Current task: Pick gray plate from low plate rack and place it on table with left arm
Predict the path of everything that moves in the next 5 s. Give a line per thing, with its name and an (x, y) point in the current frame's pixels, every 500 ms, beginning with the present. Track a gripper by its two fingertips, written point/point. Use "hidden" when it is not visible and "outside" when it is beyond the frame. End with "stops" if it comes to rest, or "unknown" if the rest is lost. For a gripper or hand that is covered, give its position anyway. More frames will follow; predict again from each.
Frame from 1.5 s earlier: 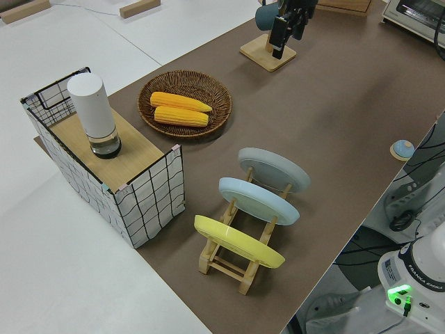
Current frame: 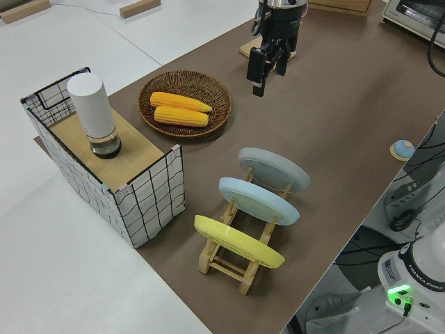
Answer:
gray plate: (274, 170) (274, 170) (274, 170) (274, 170) (276, 168) (278, 159) (279, 148) (285, 131) (299, 107) (315, 89) (313, 97)
black robot gripper: (258, 95)/(280, 74) (256, 131)/(278, 107) (259, 150)/(277, 129) (262, 168)/(277, 150) (266, 165)/(271, 159) (269, 156)/(272, 151) (271, 145)/(274, 140) (278, 127)/(281, 122) (293, 102)/(295, 97) (310, 86)/(311, 81) (307, 95)/(309, 91)

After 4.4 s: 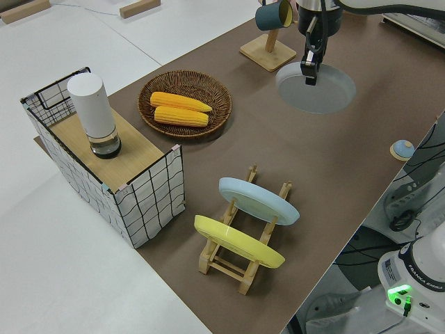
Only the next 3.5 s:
gray plate: (316, 88) (314, 96) (312, 104) (308, 112) (303, 118) (298, 125) stops
black robot gripper: (310, 84)/(311, 79) (308, 93)/(309, 89) (305, 102)/(307, 98) (301, 109)/(304, 104) (296, 110)/(299, 104) (291, 111)/(294, 103) (284, 93)/(294, 82) (277, 66)/(296, 50)

